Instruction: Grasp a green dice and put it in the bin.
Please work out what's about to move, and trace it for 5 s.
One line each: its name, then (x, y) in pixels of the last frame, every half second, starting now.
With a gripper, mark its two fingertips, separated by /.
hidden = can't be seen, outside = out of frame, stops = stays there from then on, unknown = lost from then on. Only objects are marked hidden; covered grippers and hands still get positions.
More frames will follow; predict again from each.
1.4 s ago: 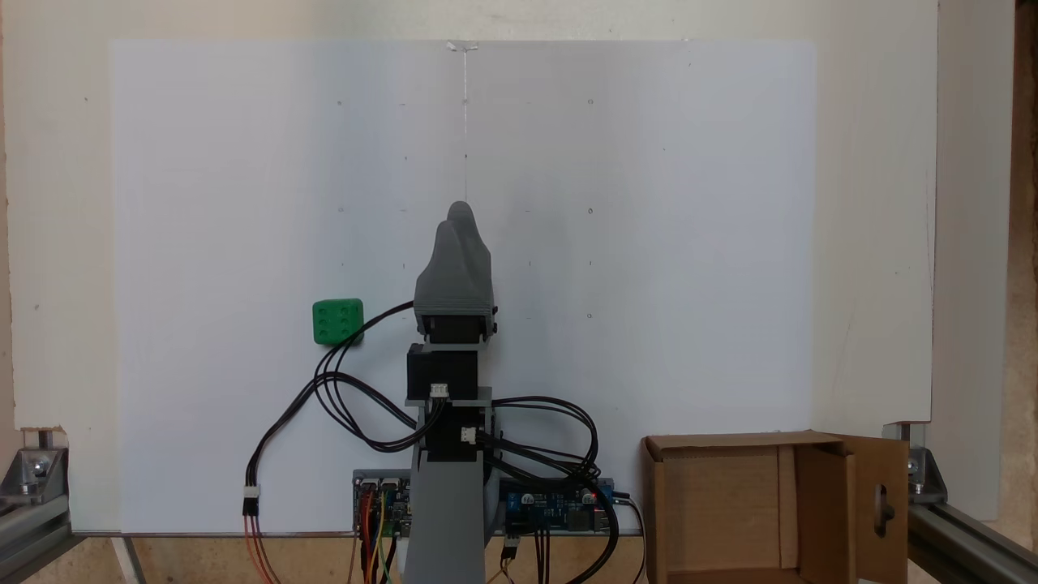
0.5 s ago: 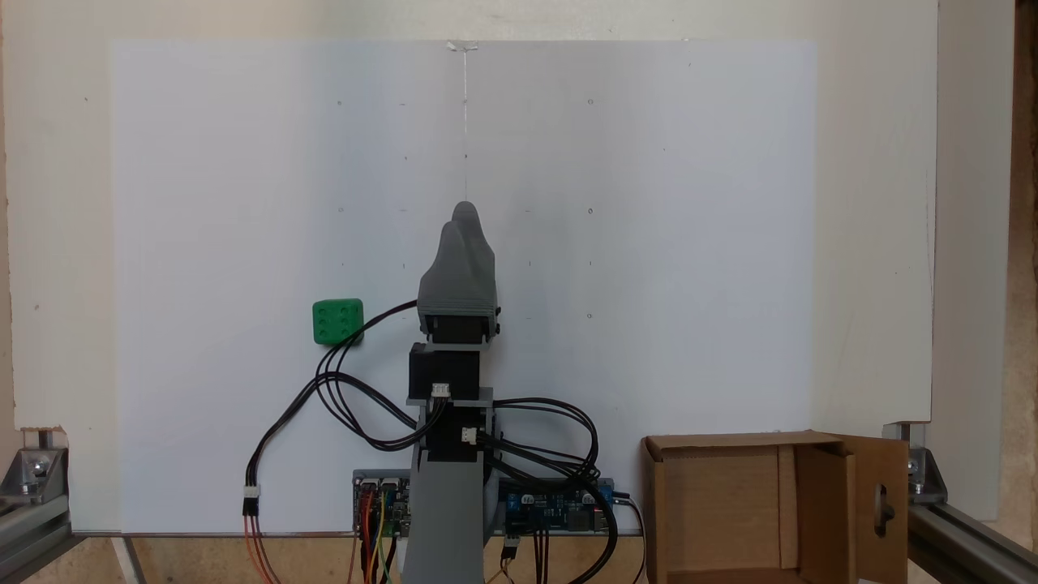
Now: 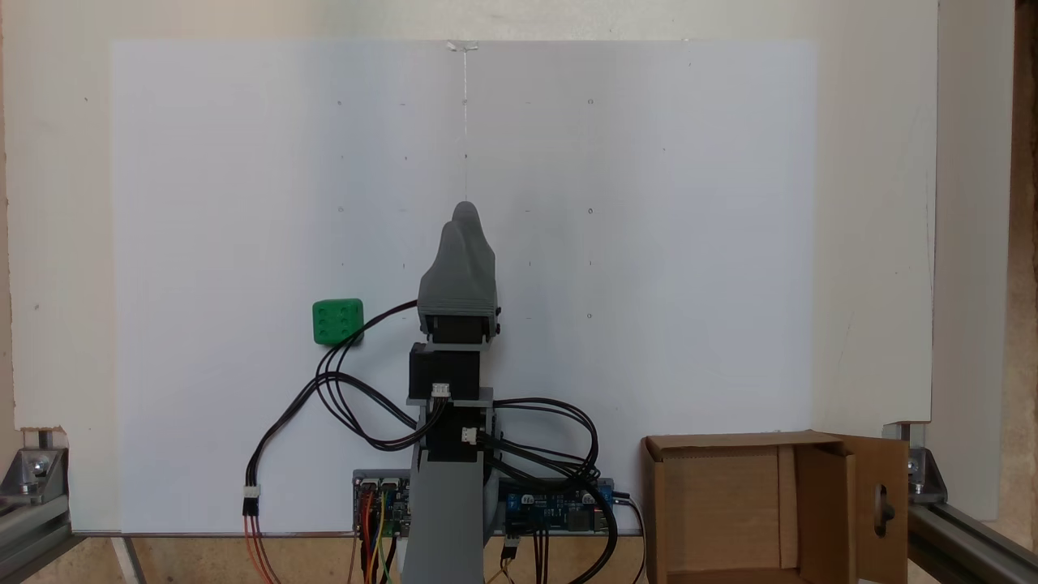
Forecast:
grey robot gripper: (451, 224)/(465, 204) (444, 202)/(454, 209) (437, 181)/(443, 214) (424, 186)/(427, 240) (389, 276)/(391, 332) (370, 284)/(368, 343) (365, 279)/(356, 345) (361, 273)/(346, 344) (351, 273)/(333, 344) (344, 273)/(328, 345) (331, 277)/(321, 348)

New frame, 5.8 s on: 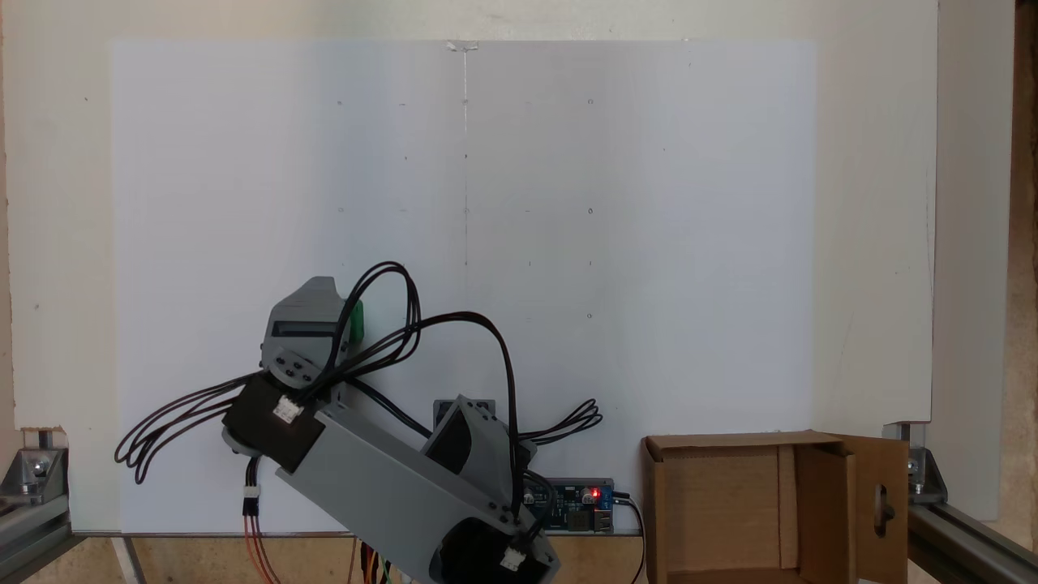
green dice: (337, 321) (337, 321) (337, 321) (337, 321) (337, 321) (337, 321) (337, 321) hidden hidden hidden (508, 202)
grey robot gripper: (323, 279)/(316, 350) (330, 278)/(321, 350) (333, 278)/(324, 350) (335, 278)/(326, 350) (333, 274)/(326, 350) (339, 273)/(330, 349) (343, 274)/(333, 349) (342, 286)/(333, 349) (341, 302)/(332, 349) (362, 217)/(349, 273) (532, 177)/(508, 228)

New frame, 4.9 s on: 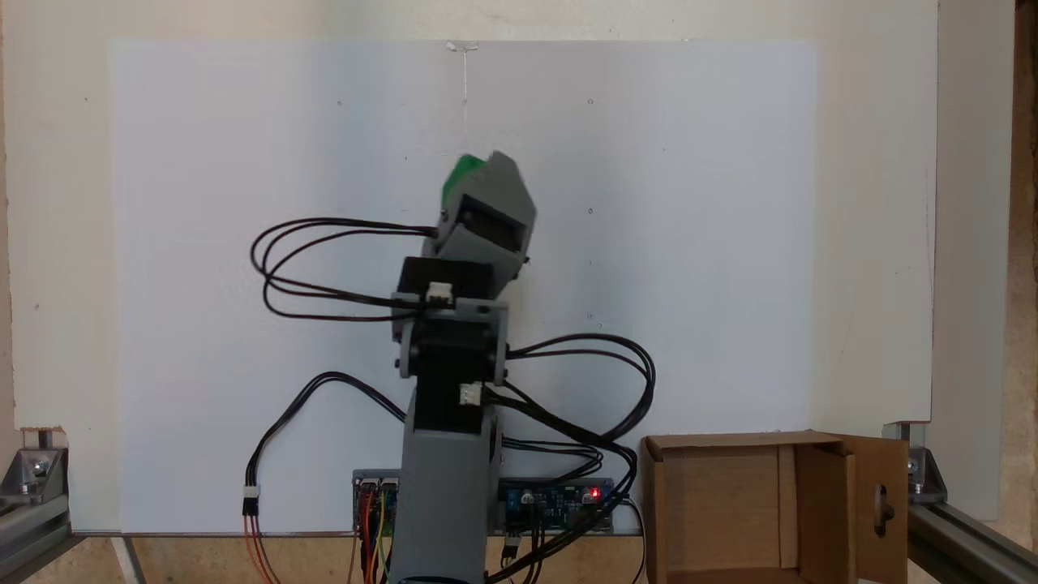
green dice: (470, 185) (659, 269) (767, 483) (766, 497) (764, 482) stops
grey robot gripper: (493, 159)/(472, 213) (689, 251)/(650, 289) (787, 490)/(738, 483) (797, 521)/(734, 508) (798, 388)/(729, 402) (785, 169)/(723, 232) (483, 86)/(477, 167) (459, 143)/(461, 188) (459, 172)/(463, 201) (459, 221)/(467, 200) (462, 230)/(467, 204)

